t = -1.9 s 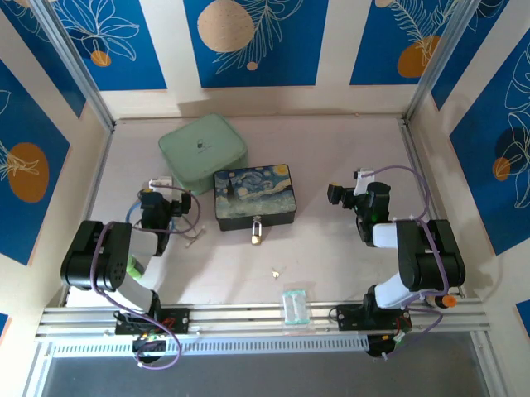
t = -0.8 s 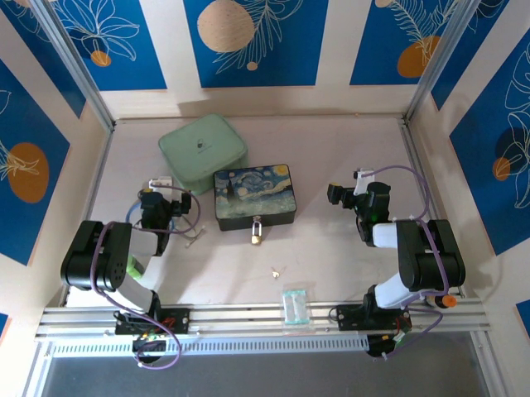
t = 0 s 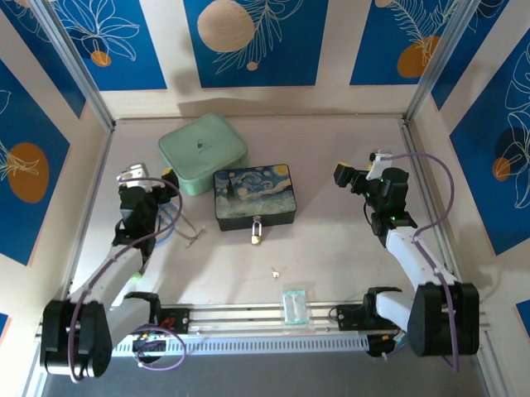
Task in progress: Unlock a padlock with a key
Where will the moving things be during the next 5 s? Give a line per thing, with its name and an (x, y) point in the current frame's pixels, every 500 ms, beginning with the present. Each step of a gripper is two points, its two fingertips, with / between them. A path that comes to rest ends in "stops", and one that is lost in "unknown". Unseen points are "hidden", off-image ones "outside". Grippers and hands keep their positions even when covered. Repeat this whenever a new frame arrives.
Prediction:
left gripper: (168, 169)/(126, 172) (185, 183)/(147, 181) (222, 218)/(203, 208) (233, 234)/(217, 221) (240, 243)/(226, 228) (241, 243)/(228, 229) (244, 243)/(232, 230) (254, 251)/(242, 239) (261, 247)/(249, 236) stops
right gripper: (340, 164)/(382, 160) (325, 186)/(359, 181) (293, 232)/(319, 218) (277, 258)/(292, 241) (269, 276)/(277, 258) (272, 280)/(278, 263) (274, 280)/(278, 264) (272, 274)/(277, 260) (283, 277)/(286, 261) (289, 280)/(291, 265) (288, 278)/(290, 266)

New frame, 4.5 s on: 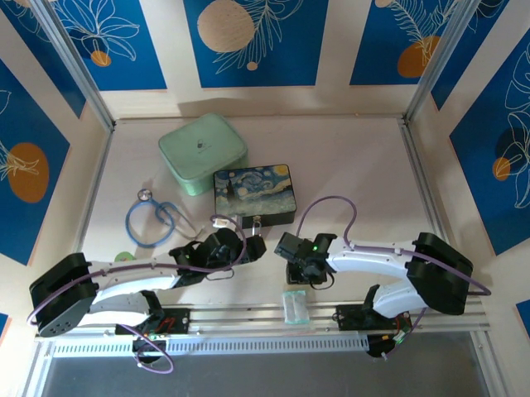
left gripper: (262, 246)/(250, 235) (262, 246)/(250, 235) (262, 246)/(250, 235) (262, 246)/(250, 235) (263, 246)/(252, 235) (260, 252)/(256, 235) (256, 260)/(257, 230) (255, 260)/(252, 226) (252, 255)/(250, 233) (249, 249)/(248, 240) (247, 242)/(246, 238)
right gripper: (289, 280)/(291, 265) (288, 278)/(290, 266) (287, 276)/(288, 268) (287, 275)/(287, 270) (290, 275)/(290, 270) (286, 270)/(286, 265) (267, 257)/(267, 252) (254, 249)/(254, 244) (253, 250)/(253, 244) (252, 251)/(252, 244) (258, 248)/(258, 240)

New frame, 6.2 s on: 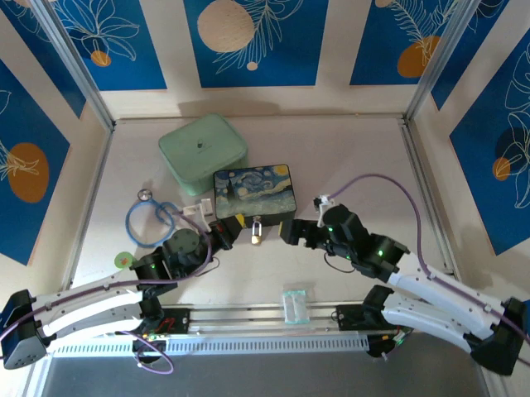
small metal key: (245, 227) (253, 225) (256, 223) (256, 222) (256, 223) (263, 227) (272, 233) (280, 238) (283, 241) stops
left gripper: (243, 222)/(241, 215) (251, 219)/(249, 213) (255, 217)/(253, 213) (255, 217)/(253, 213) (254, 218)/(252, 213) (254, 224)/(249, 214) (258, 234)/(253, 220) (264, 243)/(259, 229) (263, 244)/(253, 233) (260, 240)/(253, 237) (260, 240)/(253, 237)
right gripper: (281, 234)/(284, 222) (271, 233)/(272, 225) (258, 231)/(258, 224) (255, 230)/(255, 224) (257, 230)/(257, 226) (264, 235)/(265, 231) (273, 240)/(273, 236) (281, 244)/(281, 241) (285, 247)/(285, 244) stops

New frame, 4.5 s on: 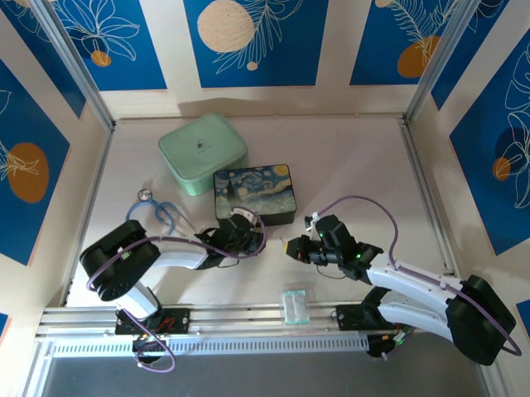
small metal key: (282, 241) (282, 242) (280, 245) (277, 249) (278, 252) (279, 253) hidden hidden hidden (297, 273) (304, 275)
left gripper: (260, 240)/(253, 237) (260, 240)/(253, 237) (263, 241)/(258, 236) (267, 240)/(264, 233) (269, 240)/(264, 232) (267, 240)/(262, 232) (263, 241)/(255, 231) (260, 242)/(248, 229) stops
right gripper: (284, 247)/(284, 244) (284, 248)/(284, 245) (281, 250)/(281, 247) (277, 255)/(277, 252) (278, 257)/(278, 254) (279, 257)/(280, 253) (283, 262)/(284, 258) (297, 272)/(293, 268) (312, 273)/(294, 268) (303, 271)/(288, 268) (309, 272)/(293, 270)

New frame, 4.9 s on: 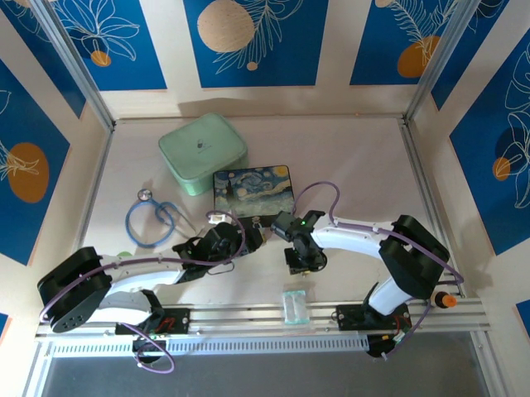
small metal key: (304, 275) (305, 275) hidden hidden (287, 252) (280, 250) (277, 246) (278, 248) hidden hidden hidden
left gripper: (260, 243)/(248, 230) (260, 243)/(248, 230) (261, 243)/(248, 230) (263, 246)/(255, 233) (267, 253)/(269, 238) (272, 245)/(274, 233) (274, 236)/(274, 229) (272, 233)/(271, 228) (271, 239)/(271, 234) (270, 246)/(271, 240) (270, 248)/(272, 243)
right gripper: (308, 272)/(292, 270) (311, 273)/(296, 270) (305, 273)/(299, 270) (303, 270)/(301, 266) (294, 262)/(293, 258) (282, 255)/(282, 252) (280, 250)/(280, 247) (281, 252)/(281, 248) (279, 254)/(279, 251) (277, 257)/(276, 253) (275, 258)/(274, 253)

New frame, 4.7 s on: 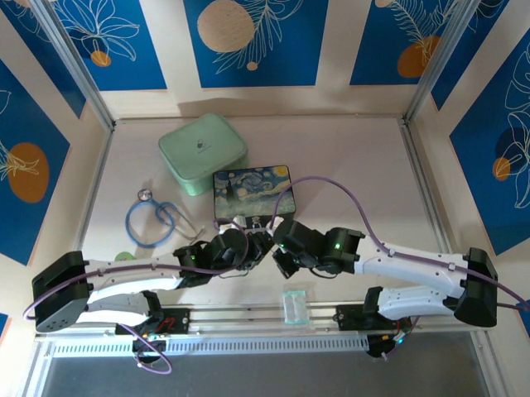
small metal key: hidden hidden hidden (267, 239) (265, 232) (264, 230) (265, 230) (268, 233) (277, 237) (283, 241) (285, 243)
left gripper: (270, 248)/(272, 242) (270, 249)/(272, 244) (269, 245)/(269, 241) (265, 234)/(263, 228) (264, 226)/(262, 221) (263, 222)/(262, 217) (261, 223)/(260, 217) (259, 228)/(255, 219) (260, 244)/(250, 229) (263, 245)/(253, 235) (266, 242)/(258, 236)
right gripper: (276, 258)/(275, 254) (275, 259)/(274, 252) (275, 254)/(275, 244) (274, 241)/(274, 233) (270, 235)/(270, 230) (266, 233)/(267, 229) (266, 234)/(267, 230) (270, 237)/(270, 233) (279, 243)/(280, 240) (284, 246)/(285, 243) (287, 249)/(288, 246)

